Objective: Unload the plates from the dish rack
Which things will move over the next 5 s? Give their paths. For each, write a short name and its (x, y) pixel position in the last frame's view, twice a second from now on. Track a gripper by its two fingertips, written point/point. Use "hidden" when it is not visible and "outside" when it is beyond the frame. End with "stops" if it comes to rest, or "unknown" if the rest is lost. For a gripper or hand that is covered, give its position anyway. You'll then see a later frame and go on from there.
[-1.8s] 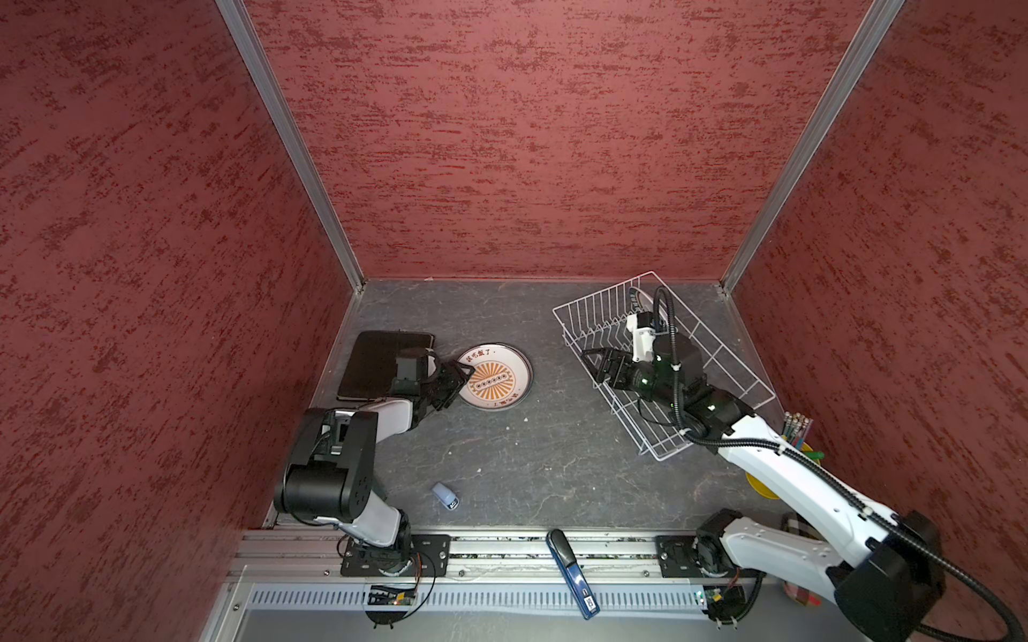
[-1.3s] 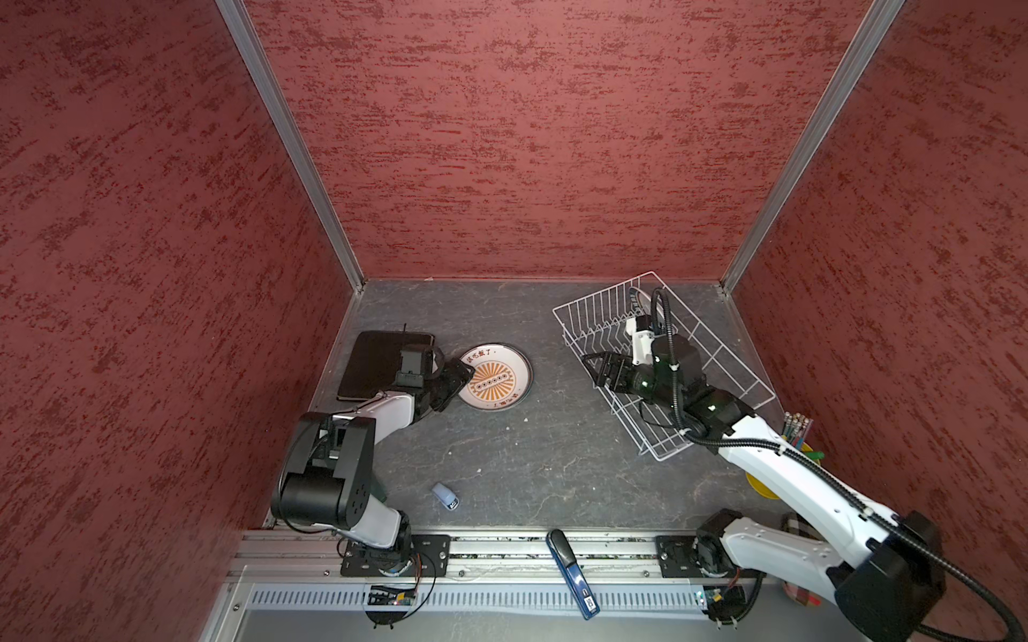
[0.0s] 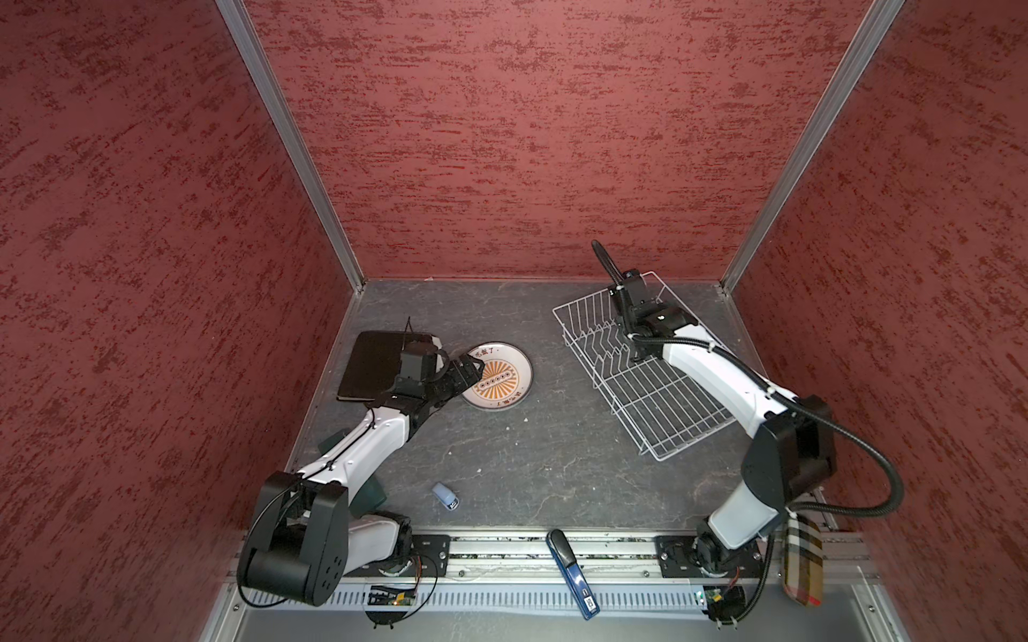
white plate with green rim: (646, 313) (646, 313) (646, 313) (646, 313) (646, 313) (646, 313) (650, 308) (658, 283) (660, 260) (648, 245) (633, 247)
robot's right gripper: (638, 322)/(673, 311) (647, 323)/(677, 308) (653, 322)/(669, 312) (657, 318)/(669, 309) (664, 311)/(666, 310) (665, 310)/(666, 309) (664, 307)/(665, 305) (674, 282)/(675, 281) (677, 261)/(679, 260) (676, 257)/(678, 256) (661, 266)/(663, 266)

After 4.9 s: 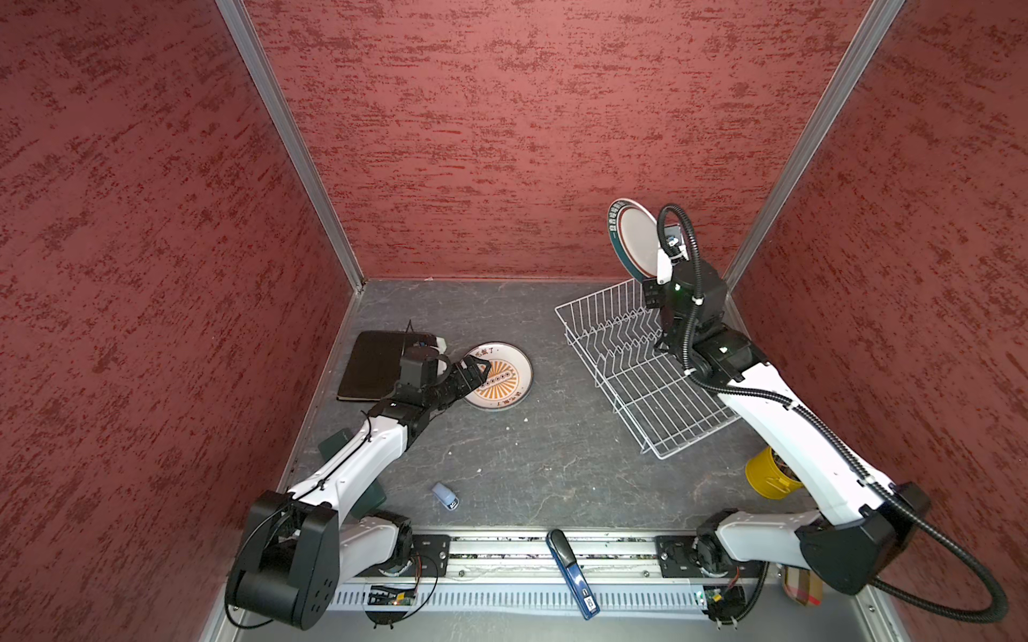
white plate with green rim: (638, 241) (616, 270) (594, 299) (573, 313) (559, 331) (547, 342) (536, 351) (531, 355) (529, 356) (518, 361) (505, 365)
robot's left gripper: (465, 382)/(490, 365) (465, 381)/(490, 364) (466, 379)/(490, 362) (472, 378)/(494, 362) (478, 370)/(498, 356) (487, 365)/(503, 355) (494, 360)/(503, 354) (499, 357)/(502, 355) (500, 358)/(501, 357) (492, 366)/(493, 365) (477, 371)/(478, 369)
robot's right gripper: (668, 258)/(670, 258) (646, 292)/(648, 292) (626, 312)/(628, 312) (607, 325)/(608, 325) (591, 342)/(593, 342) (578, 350)/(579, 350) (570, 358)/(571, 358) (565, 362)/(566, 362) (556, 362)/(564, 364) (549, 360)/(568, 365) (555, 358)/(578, 363)

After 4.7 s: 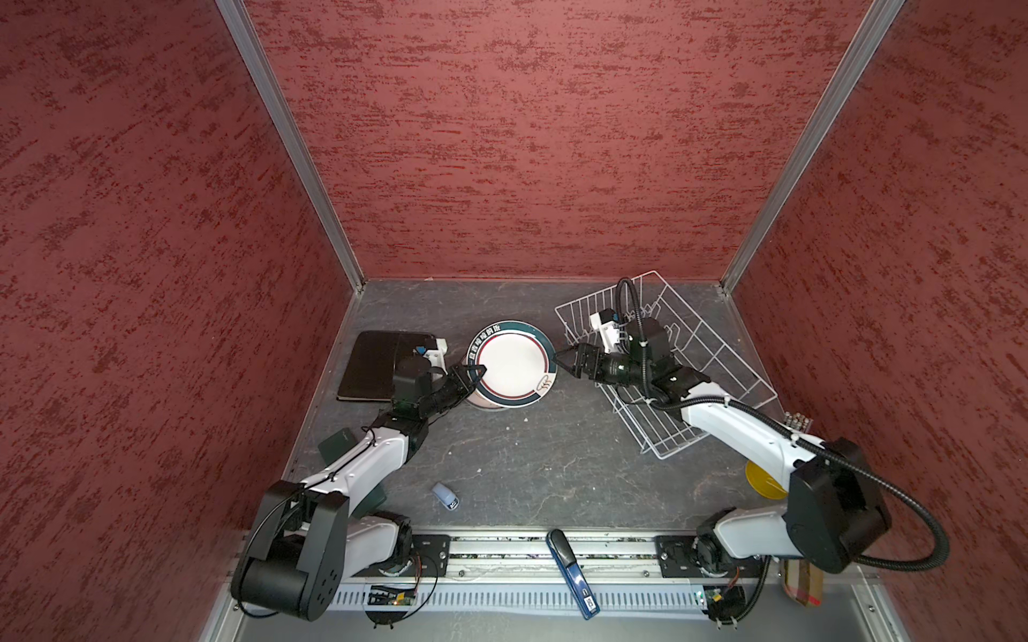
white plate with green rim: (511, 364) (501, 366) (493, 371) stops
robot's left gripper: (484, 369)/(485, 368) (474, 374)/(475, 372) (467, 380)/(468, 378) (465, 385)/(466, 383) (467, 385)/(468, 383) (467, 382)/(469, 380) (463, 387)/(474, 374) (459, 387)/(477, 371) (454, 388)/(476, 374) (448, 384)/(478, 368) (431, 368)/(467, 360)
robot's right gripper: (552, 358)/(573, 364) (555, 358)/(579, 363) (556, 358)/(579, 364) (558, 358)/(581, 363) (560, 357)/(584, 363) (560, 357)/(585, 362) (561, 358)/(586, 363) (562, 357)/(586, 362) (562, 357)/(587, 362) (565, 355)/(591, 359) (599, 358)/(633, 358)

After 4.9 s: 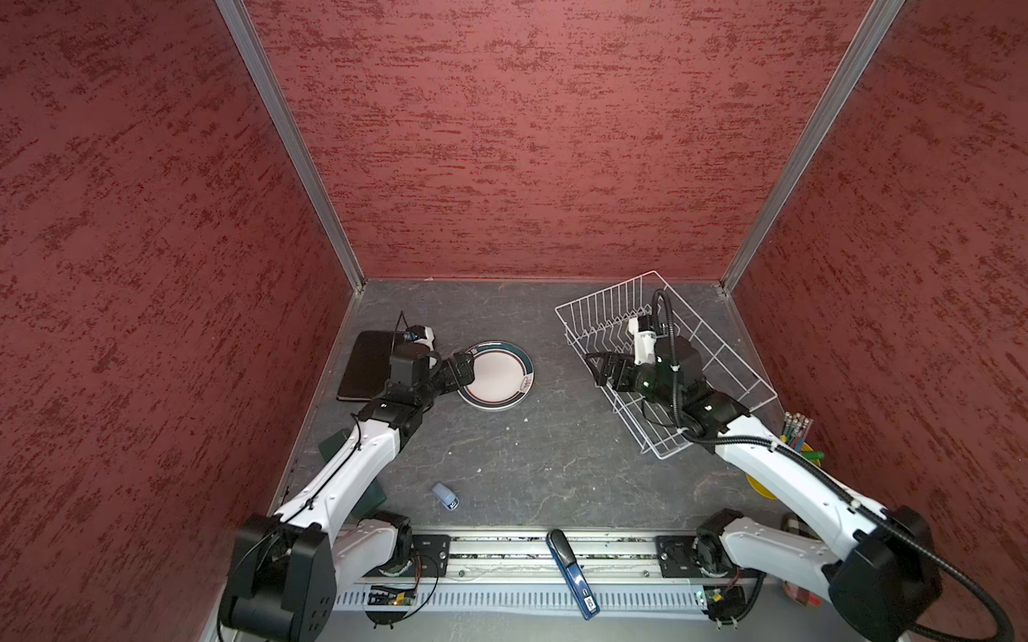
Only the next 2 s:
robot's left gripper: (437, 368)/(472, 358) (406, 369)/(446, 364) (389, 364)/(433, 360) (385, 368)/(426, 361) (396, 367)/(434, 362)
robot's right gripper: (586, 357)/(617, 359) (660, 359)/(702, 366) (688, 363)/(730, 375) (681, 357)/(721, 367) (676, 353)/(715, 361)

